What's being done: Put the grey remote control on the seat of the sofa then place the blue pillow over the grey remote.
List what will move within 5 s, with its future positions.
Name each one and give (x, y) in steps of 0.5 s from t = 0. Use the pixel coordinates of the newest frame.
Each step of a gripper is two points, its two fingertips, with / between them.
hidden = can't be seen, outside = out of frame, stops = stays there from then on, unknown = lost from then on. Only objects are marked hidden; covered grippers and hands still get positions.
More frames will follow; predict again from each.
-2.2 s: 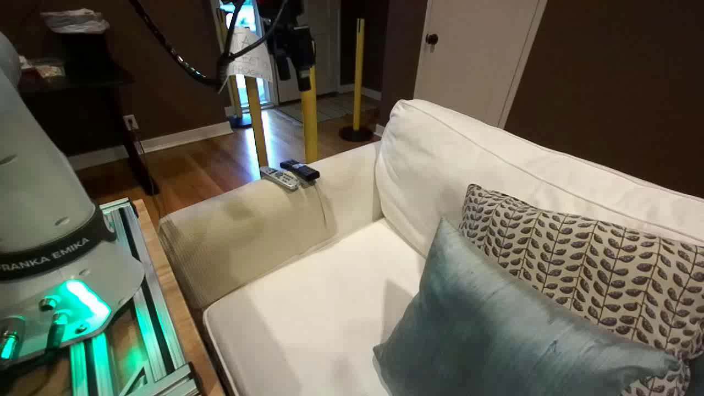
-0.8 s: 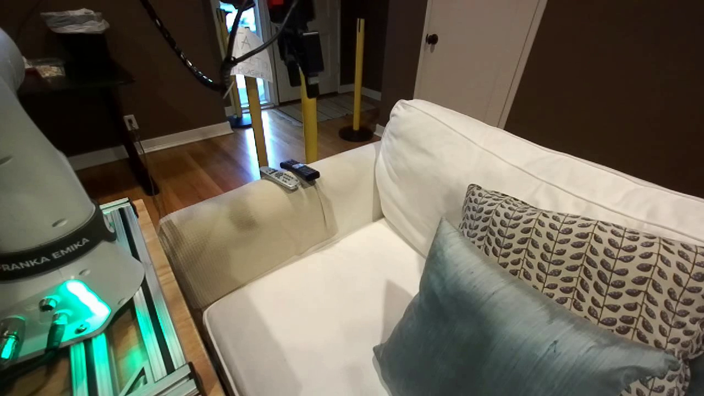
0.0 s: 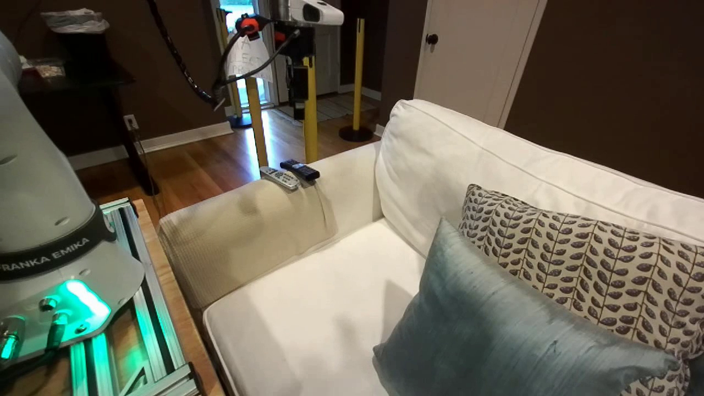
gripper: (300, 119)/(294, 108) (283, 128)/(279, 116) (283, 128)/(278, 116) (275, 139)/(273, 126) (280, 153)/(285, 139) (278, 155)/(283, 142) (269, 168)/(275, 154) (270, 178)/(276, 165) (276, 183)/(282, 169) (278, 184)/(284, 172) (280, 184)/(284, 176)

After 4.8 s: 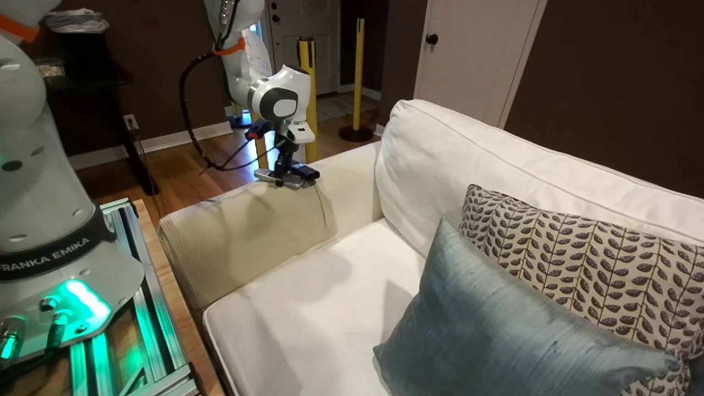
grey remote control: (279, 178) (279, 178) (279, 179) (286, 186) (294, 191) (314, 206) (330, 224) (345, 242) (361, 261) (364, 266) (365, 268)
gripper: (280, 184)/(284, 175) (280, 183)/(284, 176) (278, 182)/(282, 175) (287, 194)/(293, 185) (295, 201)/(302, 190) (313, 214)/(320, 204) (343, 238)/(352, 228) (357, 254)/(367, 245) (356, 267)/(366, 259) (355, 259)/(371, 244) (354, 241)/(370, 225)

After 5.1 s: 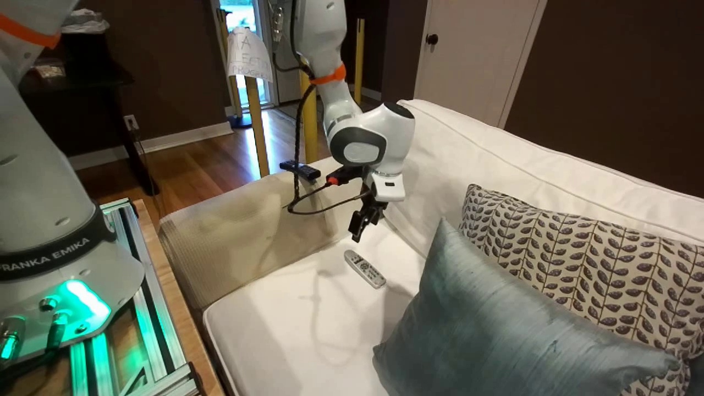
blue pillow: (500, 343) (500, 343) (500, 343) (500, 343) (500, 343) (498, 344) (495, 344) (489, 341) (478, 333) (446, 313) (403, 287)
gripper: (356, 240)/(372, 224) (389, 228)/(401, 211) (407, 232)/(420, 216) (426, 228)/(439, 211) (439, 235)/(453, 217) (446, 243)/(459, 224) (446, 250)/(454, 239) (442, 247)/(444, 246) (427, 239)/(429, 238) (388, 222)/(389, 220) (347, 202)/(349, 201)

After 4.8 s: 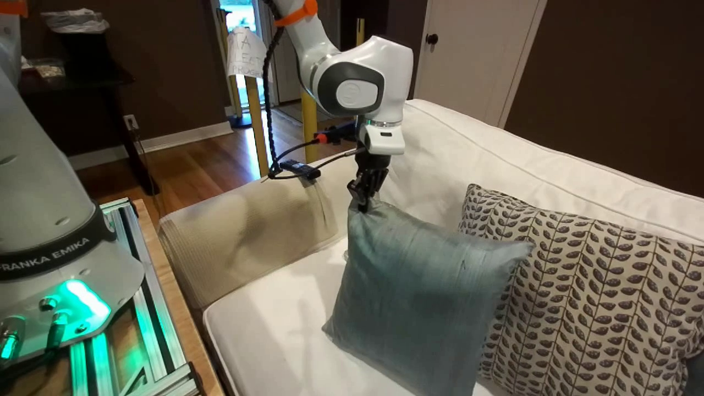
blue pillow: (418, 297) (380, 272) (379, 265) (377, 252) (383, 246) (385, 237) stops
gripper: (363, 211)/(364, 209) (333, 191)/(334, 190) (340, 183)/(340, 182) (347, 173)/(347, 172) (358, 169)/(358, 168) (366, 160)/(366, 158) (373, 155)/(373, 153) (373, 155)/(372, 154) (379, 151)/(375, 144) (376, 145)/(369, 131) (353, 152)/(348, 137)

